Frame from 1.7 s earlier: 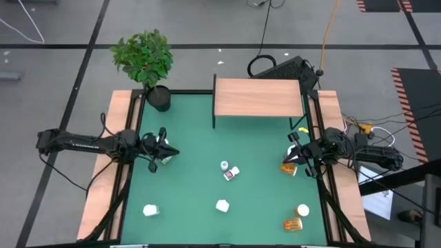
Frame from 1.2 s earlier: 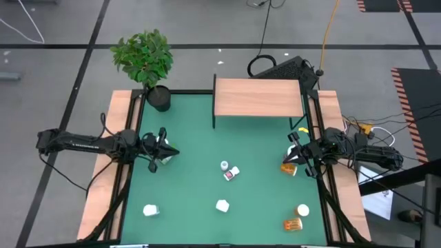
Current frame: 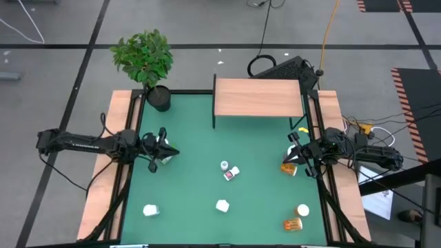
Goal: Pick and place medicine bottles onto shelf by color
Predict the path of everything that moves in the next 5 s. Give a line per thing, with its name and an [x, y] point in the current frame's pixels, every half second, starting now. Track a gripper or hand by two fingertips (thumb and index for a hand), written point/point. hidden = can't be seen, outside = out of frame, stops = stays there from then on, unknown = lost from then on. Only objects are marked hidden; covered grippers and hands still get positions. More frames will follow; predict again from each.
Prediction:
robot's left gripper: [180, 153]/[180, 154] [180, 153]/[180, 154] [180, 147]/[180, 148] [178, 144]/[178, 145] [180, 137]/[180, 138] [182, 137]/[182, 138] [186, 137]/[186, 137] [200, 130]/[201, 134] [216, 123]/[219, 132] [231, 117]/[234, 126] [239, 121]/[241, 130]
robot's right gripper: [282, 164]/[282, 164] [280, 157]/[280, 157] [279, 140]/[279, 140] [284, 123]/[284, 123] [284, 123]/[284, 123] [281, 131]/[281, 131] [274, 137]/[274, 132] [275, 136]/[276, 127] [269, 140]/[270, 134] [268, 145]/[269, 138] [269, 150]/[268, 141]

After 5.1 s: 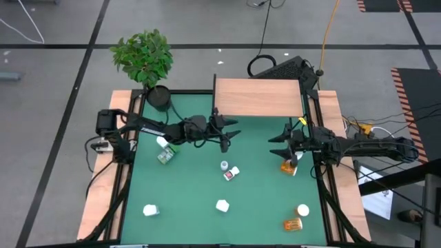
white bottle with blue label: [163, 143] [163, 143] [163, 143] [163, 143] hidden hidden hidden hidden hidden hidden [220, 83]
robot's left gripper: [238, 122]/[241, 131] [238, 125]/[241, 134] [218, 124]/[222, 132] [176, 131]/[182, 138] [162, 133]/[163, 145] [162, 132]/[158, 144] [164, 136]/[161, 148] [164, 138]/[162, 145] [169, 134]/[169, 142] [187, 113]/[191, 120] [211, 82]/[214, 91]
robot's right gripper: [270, 150]/[268, 141] [268, 142]/[268, 132] [267, 135]/[269, 125] [265, 140]/[267, 132] [267, 143]/[267, 133] stops

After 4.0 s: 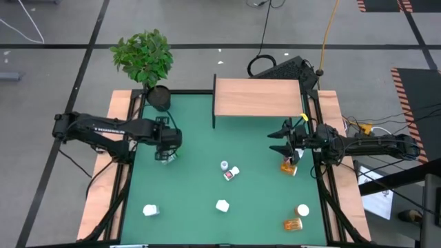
human hand: outside outside outside [192, 247]/[192, 234] [194, 247]/[193, 235] [197, 247]/[197, 237] [201, 247]/[200, 239] [203, 247]/[203, 231] [201, 242]/[205, 222] stops
robot's left gripper: [169, 134]/[169, 142] [187, 113]/[191, 120] [211, 82]/[214, 91] [214, 78]/[217, 85] [216, 77]/[219, 85] [217, 78]/[220, 87] [221, 84]/[224, 92] [222, 80]/[225, 90] [225, 74]/[227, 85] [225, 75]/[227, 85] [222, 80]/[223, 90]

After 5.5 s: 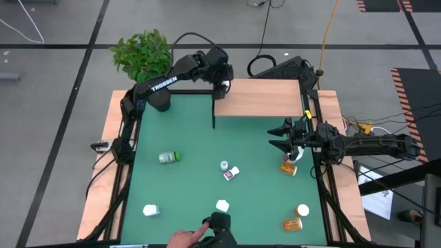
human hand: [201, 242]/[207, 223] [199, 242]/[202, 223] [197, 242]/[197, 224] [194, 241]/[195, 223] [194, 240]/[195, 222] [194, 245]/[192, 225] [196, 246]/[194, 229] [199, 247]/[194, 231] outside outside outside
robot's left gripper: [226, 76]/[227, 87] [226, 75]/[226, 85] [223, 71]/[226, 81] [217, 74]/[222, 85] [217, 72]/[221, 81] [216, 74]/[222, 84] [217, 72]/[225, 80] [216, 69]/[225, 78] [213, 70]/[222, 80] [198, 104]/[205, 117] [194, 160]/[198, 175]
robot's right gripper: [269, 140]/[268, 132] [269, 140]/[268, 131] [269, 140]/[268, 132] [269, 141]/[267, 132] [269, 140]/[267, 132] [269, 141]/[267, 132] [269, 141]/[267, 132] [269, 141]/[267, 132] [269, 142]/[267, 133] [272, 147]/[269, 137] [276, 148]/[271, 138]

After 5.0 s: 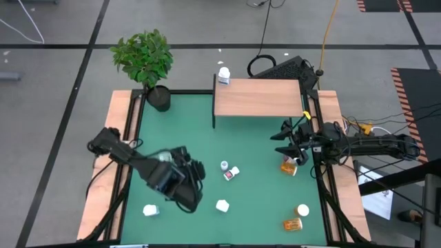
tall white square bottle: [151, 210] [151, 210] [151, 210] [151, 210] [150, 206] [150, 203] [151, 200] [152, 198] [157, 197] [169, 196] [194, 194]
robot's left gripper: [194, 160]/[198, 175] [185, 169]/[190, 183] [151, 197]/[155, 211] [147, 200]/[150, 215] [147, 202]/[150, 217] [147, 187]/[151, 200] [149, 186]/[155, 199] [143, 193]/[154, 202] [150, 196]/[160, 202] [166, 193]/[174, 199] [199, 188]/[202, 197]
robot's right gripper: [276, 148]/[271, 138] [277, 142]/[273, 132] [277, 142]/[273, 131] [275, 143]/[272, 133] [275, 143]/[272, 132] [276, 141]/[273, 131] [277, 141]/[274, 130] [279, 142]/[275, 131] [264, 148]/[260, 136] [246, 176]/[242, 163] [230, 197]/[225, 185]

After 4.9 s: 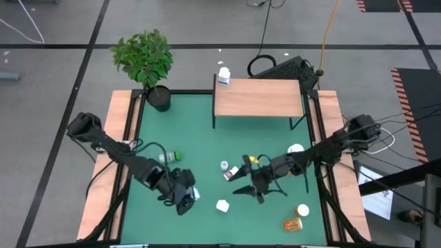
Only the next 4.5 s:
tall white square bottle: [192, 194] [206, 191] [211, 195] [212, 195] [216, 196] [230, 187] [248, 164] [252, 164] stops
robot's left gripper: [193, 191]/[196, 200] [209, 187]/[211, 196] [216, 190]/[216, 199] [218, 189]/[217, 198] [225, 177]/[226, 192] [231, 175]/[229, 196] [240, 159]/[241, 181] [245, 151]/[247, 173] [247, 161]/[247, 176] [245, 162]/[246, 180]
robot's right gripper: [232, 194]/[228, 182] [222, 198]/[217, 186] [217, 200]/[211, 189] [217, 197]/[211, 189] [223, 202]/[217, 194] [236, 184]/[232, 174] [255, 167]/[253, 157] [259, 169]/[256, 158] stops

